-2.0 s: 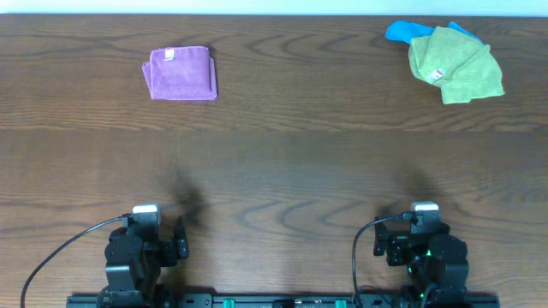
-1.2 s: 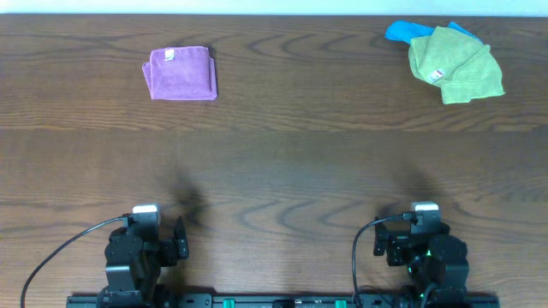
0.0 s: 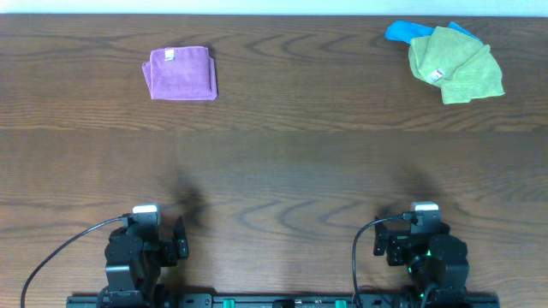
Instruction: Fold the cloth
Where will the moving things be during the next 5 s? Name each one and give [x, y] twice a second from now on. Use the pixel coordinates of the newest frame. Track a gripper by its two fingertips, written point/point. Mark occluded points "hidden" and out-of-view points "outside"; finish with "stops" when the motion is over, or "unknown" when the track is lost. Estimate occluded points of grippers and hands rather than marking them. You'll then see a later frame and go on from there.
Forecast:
green cloth with white tag: [455, 65] [455, 65] [455, 65] [455, 65] [455, 65] [454, 65] [454, 66] [453, 67] [444, 65] [395, 97] [337, 139]
robot's right gripper: [376, 219]/[420, 217] [395, 204]/[440, 213] [422, 119]/[468, 131] [443, 71]/[486, 86] [449, 53]/[489, 68] [441, 56]/[473, 74] [440, 63]/[462, 80] [448, 73]/[448, 73] [452, 59]/[452, 59] [409, 89]/[409, 89] [352, 128]/[352, 128]

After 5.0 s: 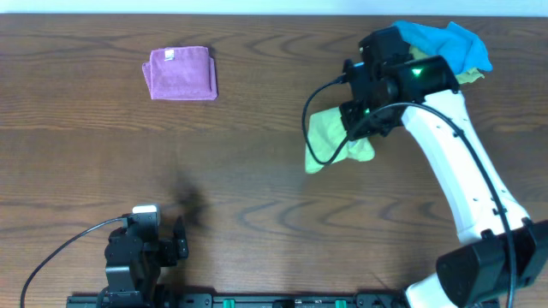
green cloth with white tag: [337, 139] [322, 130] [307, 121] [301, 117] [301, 117] [301, 117] [301, 117] [303, 116] [310, 113] [326, 107] [334, 104]
robot's left gripper: [137, 221]/[180, 219] [136, 222]/[179, 219] [136, 222]/[178, 219] [136, 222]/[178, 219] [136, 222]/[178, 219] [136, 222]/[178, 219] [136, 222]/[178, 219] [135, 221]/[178, 219] [153, 217]/[193, 220] [173, 212]/[210, 221] [178, 215]/[213, 220]
robot's right gripper: [352, 128]/[352, 128] [341, 159]/[341, 159] [325, 74]/[371, 61] [330, 113]/[370, 110] [322, 124]/[347, 130] [322, 121]/[338, 128] [324, 118]/[335, 123] [326, 110]/[326, 110] [341, 83]/[341, 83] [363, 65]/[363, 65] [381, 59]/[413, 65]

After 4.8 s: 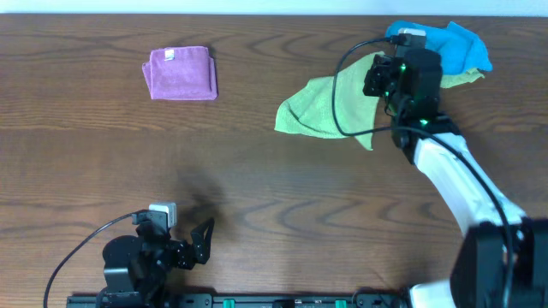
robot's left gripper: [176, 214]/[212, 220] [178, 215]/[212, 218] [185, 213]/[214, 210] [194, 204]/[220, 190] [218, 173]/[245, 158] [219, 172]/[246, 156] [219, 171]/[246, 156] [222, 151]/[245, 132] [241, 138]/[259, 117] [254, 127]/[272, 106] [259, 115]/[277, 95]
robot's right gripper: [376, 57]/[384, 58] [384, 72]/[420, 79] [363, 123]/[396, 121] [354, 134]/[383, 126] [353, 133]/[378, 124] [349, 138]/[368, 130] [354, 133]/[355, 133] [358, 122]/[358, 122] [364, 119]/[364, 119] [364, 125]/[364, 125] [363, 126]/[363, 126]

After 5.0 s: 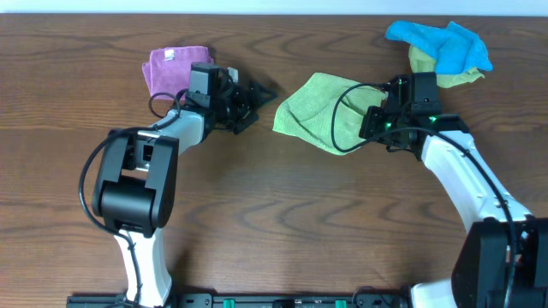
green cloth with white tag: [330, 111] [330, 111] [332, 112] [337, 110] [329, 94] [316, 71] [314, 58] [312, 56] [312, 90] [306, 111] [306, 127]
robot's left gripper: [259, 115]/[277, 95] [273, 118]/[292, 100] [286, 124]/[305, 108] [300, 114]/[300, 114] [281, 70]/[281, 69] [268, 25]/[268, 24] [257, 15]/[258, 15] [258, 26]/[258, 25] [258, 88]/[259, 87] [250, 130]/[250, 130] [252, 151]/[252, 151]
robot's right gripper: [363, 126]/[363, 126] [363, 125]/[363, 125] [363, 125]/[363, 125] [363, 125]/[363, 125] [370, 101]/[370, 101] [375, 67]/[375, 67] [373, 31]/[373, 31] [374, 44]/[374, 44] [371, 94]/[371, 94] [366, 125]/[366, 125] [365, 154]/[365, 154]

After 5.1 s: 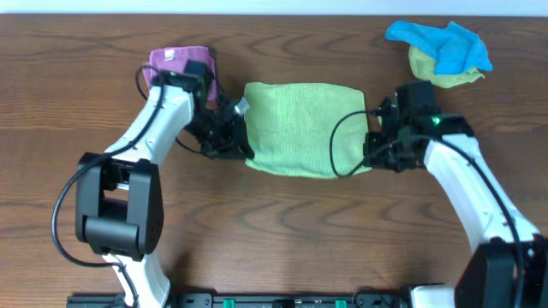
green cloth with white tag: [307, 130] [306, 155] [304, 141] [302, 130] [304, 127] stops
robot's left gripper: [253, 160]/[254, 160] [257, 195]/[258, 195] [261, 158]/[262, 157] [255, 128]/[256, 127] [251, 114]/[251, 114] [249, 107]/[249, 107] [247, 108]/[247, 108] [238, 113]/[248, 108] [237, 110]/[239, 109] [265, 111]/[266, 111] [262, 123]/[262, 123]
robot's right gripper: [366, 160]/[366, 160] [364, 190]/[364, 190] [363, 156]/[363, 156] [361, 127]/[361, 127] [360, 112]/[360, 112] [354, 101]/[354, 101] [355, 107]/[355, 107] [350, 107]/[364, 109] [355, 97]/[378, 101] [362, 107]/[384, 121] [351, 126]/[369, 141]

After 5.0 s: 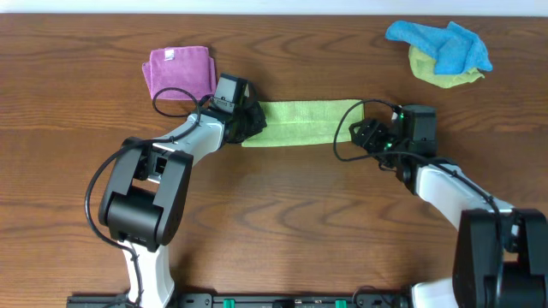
green cloth with white tag: [304, 123] [304, 123] [303, 122] [303, 121] [296, 119] [284, 119] [274, 119] [271, 118] [269, 117] [260, 117] [246, 117]
robot's left gripper: [262, 123]/[262, 123] [261, 124]/[261, 124] [261, 125]/[261, 124] [261, 126]/[261, 125] [261, 124]/[262, 124] [262, 123]/[262, 122] [247, 120]/[247, 120] [240, 125]/[241, 124] [228, 127]/[228, 127] stops
robot's right gripper: [351, 126]/[369, 141] [347, 120]/[362, 135] [344, 115]/[352, 121] [349, 112]/[349, 112] [328, 104]/[328, 104] [299, 96]/[299, 96] [295, 99]/[295, 99] [295, 98]/[295, 98] [286, 89]/[286, 89] [271, 94]/[271, 94] [252, 93]/[252, 93]

